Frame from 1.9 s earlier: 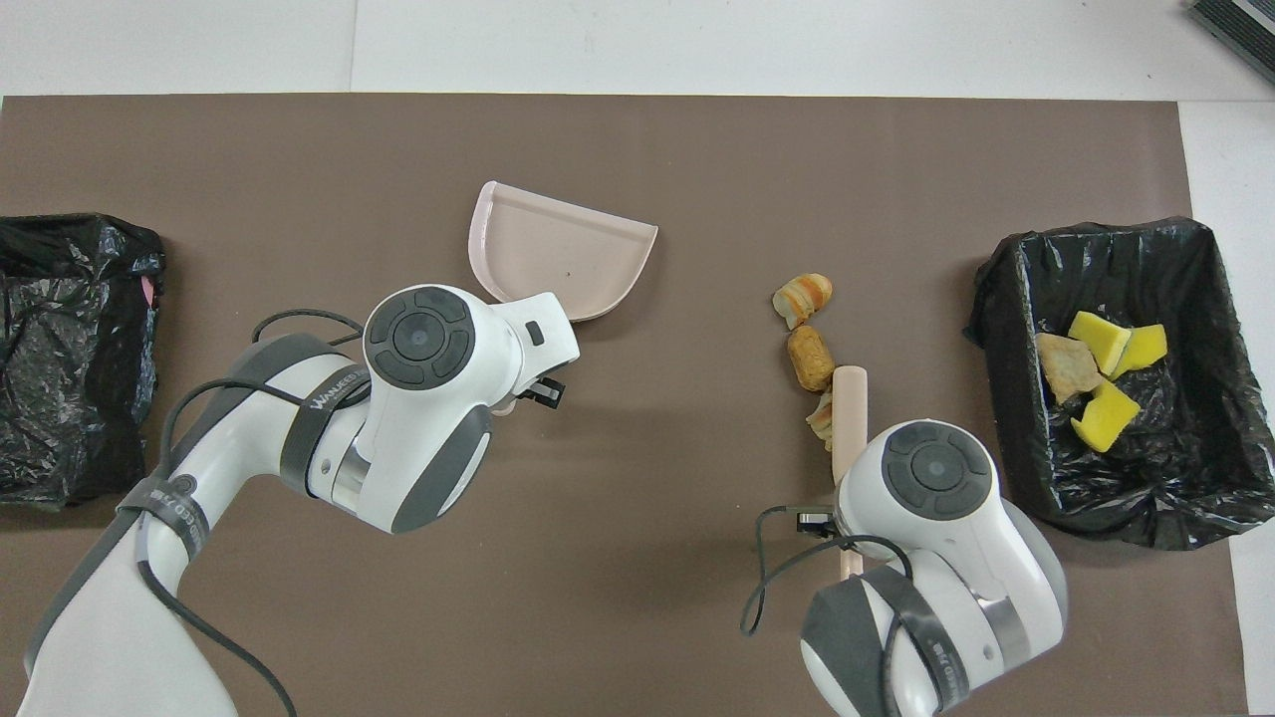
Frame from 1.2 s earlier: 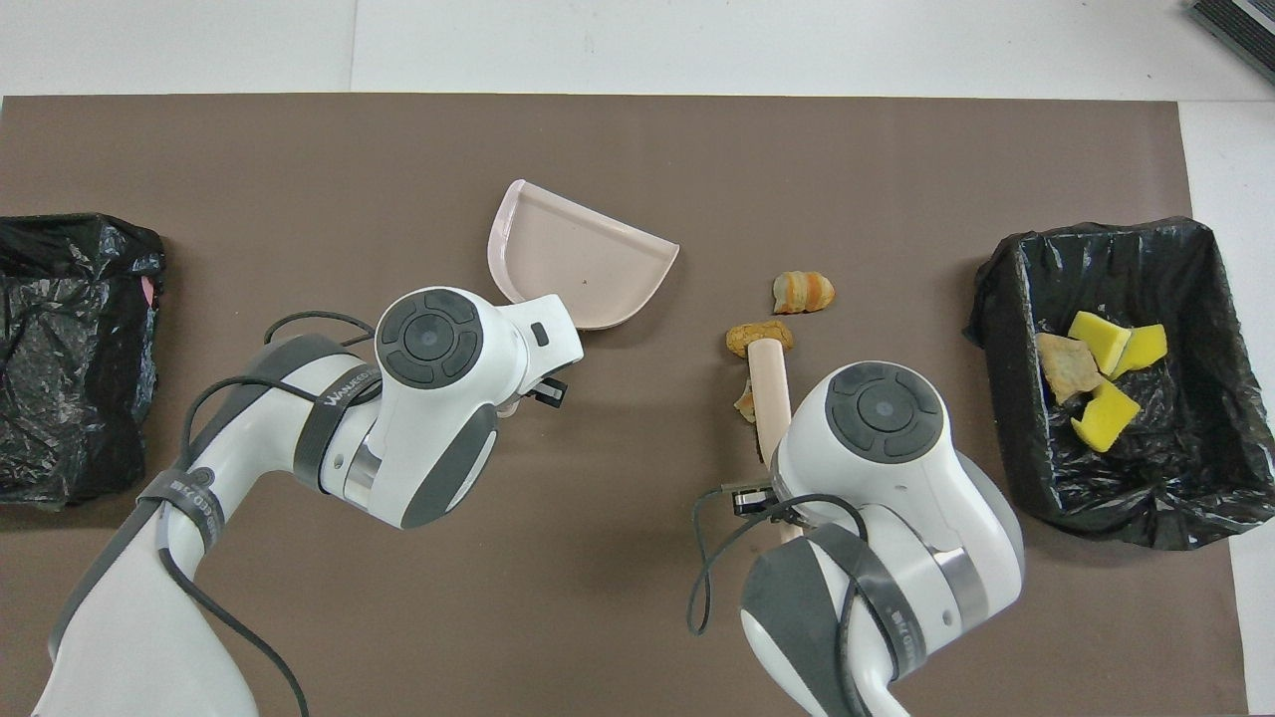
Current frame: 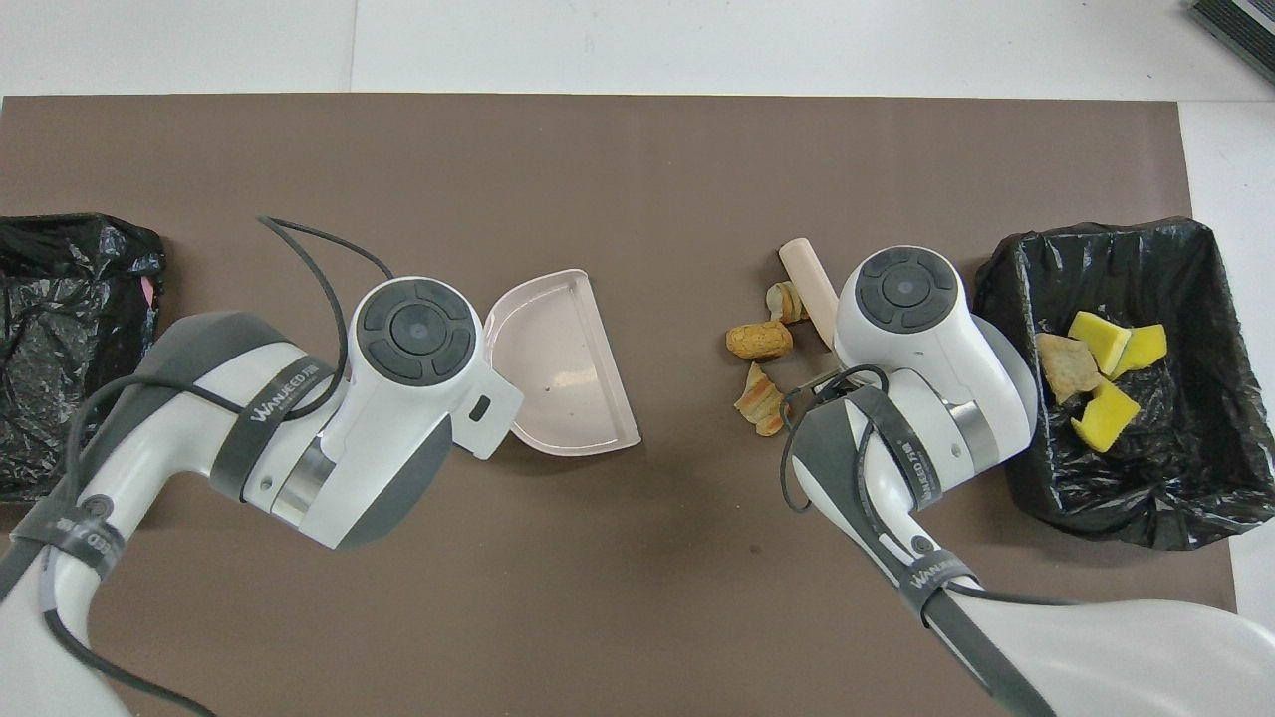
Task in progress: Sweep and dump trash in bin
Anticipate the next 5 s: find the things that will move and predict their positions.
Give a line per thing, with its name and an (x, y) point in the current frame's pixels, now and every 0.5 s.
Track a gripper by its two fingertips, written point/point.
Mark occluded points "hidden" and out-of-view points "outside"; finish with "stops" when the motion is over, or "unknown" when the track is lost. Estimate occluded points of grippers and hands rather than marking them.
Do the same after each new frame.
pink dustpan: (538, 370) (552, 408) (550, 410) (552, 408) (552, 402) (552, 402) (554, 397) (561, 389) (573, 377) (582, 369) (556, 376)
beige hand brush: (849, 349) (829, 388) (847, 426) (840, 442) (760, 461) (639, 487) (632, 485) (703, 464) (679, 499) (661, 525) (691, 476)
small striped croissant: (789, 301) (775, 319) (791, 351) (785, 354) (710, 364) (589, 377) (564, 378) (573, 369) (587, 358) (599, 351) (576, 357)
golden oval nugget: (759, 339) (745, 352) (743, 358) (736, 359) (673, 361) (559, 350) (542, 346) (553, 337) (567, 323) (579, 313) (554, 318)
striped pastry chunk: (761, 400) (761, 404) (761, 408) (757, 409) (704, 418) (546, 428) (551, 428) (555, 421) (567, 411) (577, 405) (552, 412)
robot's left gripper: (417, 411)/(411, 384) (422, 443)/(419, 416) (422, 445)/(418, 418) (426, 442)/(422, 415) (428, 441)/(423, 414) (428, 441)/(423, 415) (430, 437)/(426, 411) (440, 420)/(436, 393) (454, 394)/(450, 367) (452, 398)/(449, 370) (436, 407)/(433, 378)
robot's right gripper: (872, 377)/(854, 385) (851, 420)/(832, 425) (872, 469)/(851, 471) (860, 478)/(840, 479) (785, 497)/(765, 500) (653, 529)/(633, 533) (646, 533)/(625, 536) (725, 520)/(702, 523) (672, 584)/(650, 586) (676, 574)/(653, 576) (722, 517)/(697, 518)

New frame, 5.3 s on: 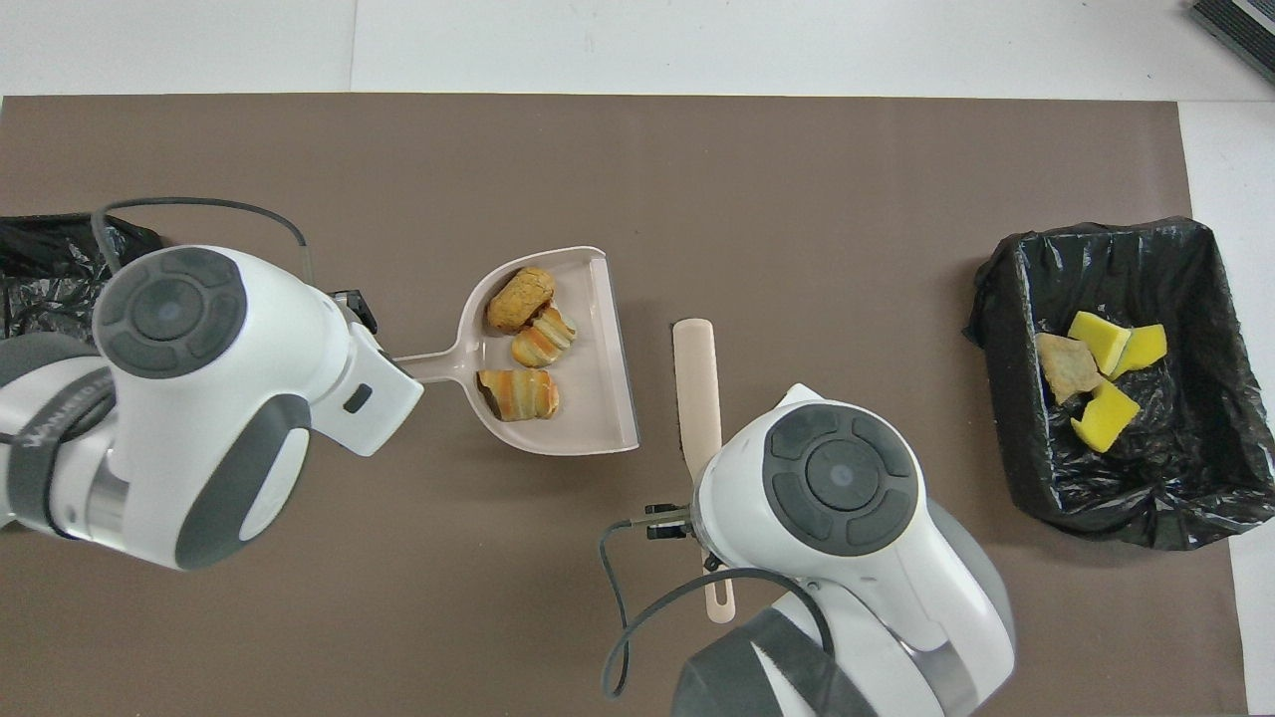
pink dustpan: (526, 354) (336, 313) (107, 320) (2, 343) hidden hidden hidden (203, 229) (371, 244) (527, 261) (575, 279)
beige hand brush: (705, 470) (670, 506) (598, 564) (568, 590) stops
small striped croissant: (542, 337) (358, 299) (117, 300) hidden (10, 428) stops
golden oval nugget: (518, 297) (326, 259) (100, 259) hidden (14, 335) (9, 350) stops
striped pastry chunk: (518, 394) (334, 361) (103, 370) hidden (48, 378) stops
robot's left gripper: (381, 387)/(378, 358) (157, 366)/(151, 334) outside outside outside outside outside outside (339, 361)/(312, 344) (520, 369)/(493, 365) (576, 375)/(549, 374)
robot's right gripper: (724, 520)/(699, 522) (689, 551)/(665, 553) (599, 613)/(577, 615) (583, 629)/(550, 633) (624, 573)/(538, 579) (768, 454)/(675, 479) (986, 335)/(895, 374) (1129, 295)/(1031, 321) (1199, 311)/(1091, 317) (1191, 322)/(1084, 328) (1185, 327)/(1078, 334)

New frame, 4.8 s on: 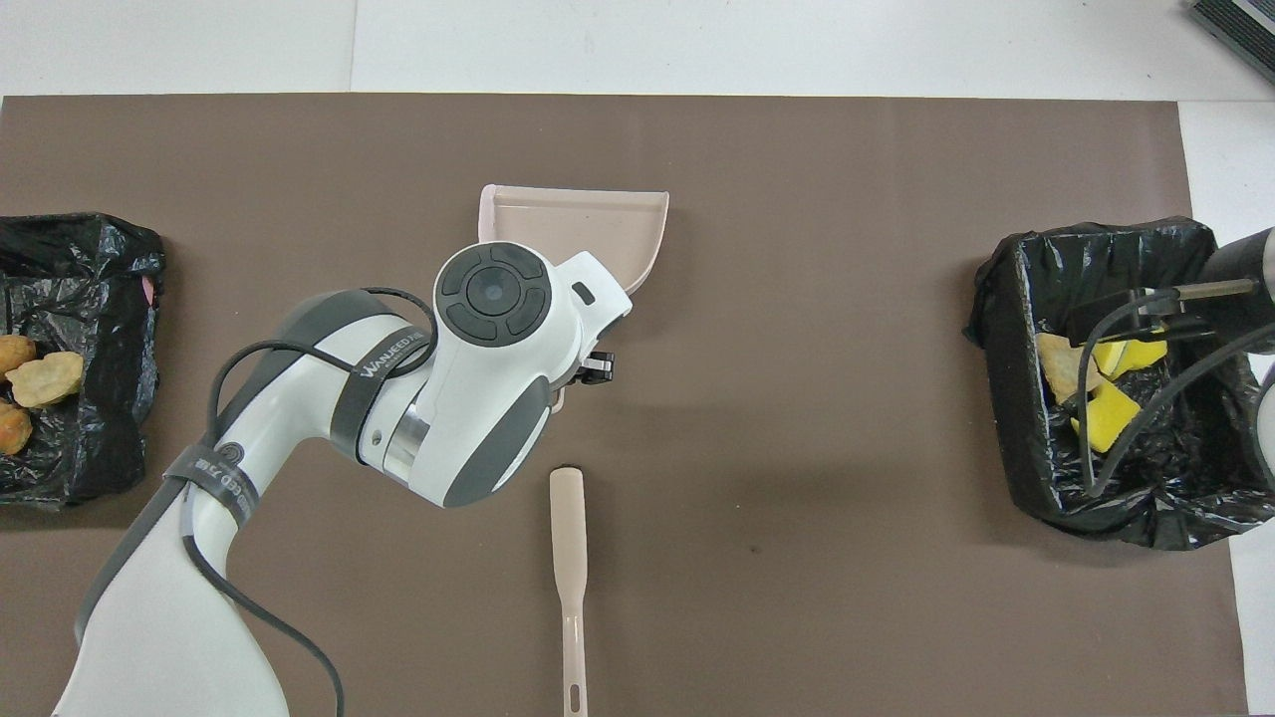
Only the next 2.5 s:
robot's left gripper: (568, 372)/(541, 369) (585, 386)/(558, 385) (592, 380)/(517, 380) (429, 348)/(337, 354) (243, 389)/(129, 385) (95, 386)/outside

